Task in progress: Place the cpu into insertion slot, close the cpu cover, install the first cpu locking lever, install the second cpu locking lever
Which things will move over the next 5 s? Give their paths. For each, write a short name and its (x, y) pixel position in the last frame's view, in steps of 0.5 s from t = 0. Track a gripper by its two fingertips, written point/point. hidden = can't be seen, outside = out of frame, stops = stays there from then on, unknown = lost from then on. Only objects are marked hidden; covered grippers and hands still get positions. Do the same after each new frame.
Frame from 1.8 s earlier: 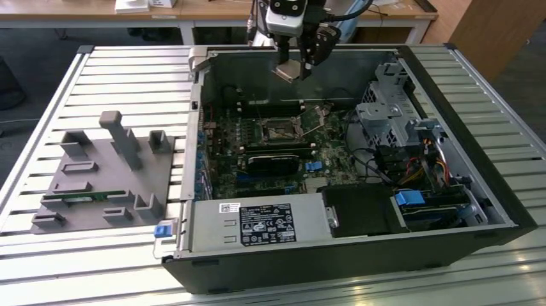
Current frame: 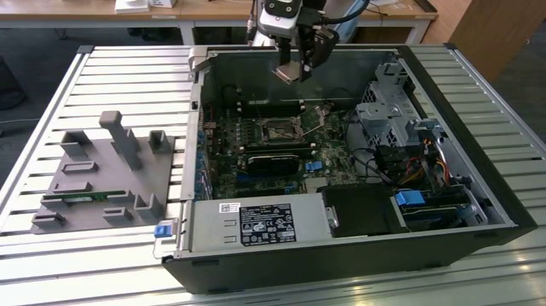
gripper: (302, 86)/(285, 72) (302, 87)/(285, 74) (302, 88)/(285, 74) (302, 89)/(286, 75) (302, 90)/(286, 76) (302, 90)/(286, 76) (302, 91)/(286, 77) (301, 92)/(286, 78) (301, 94)/(287, 79) stops

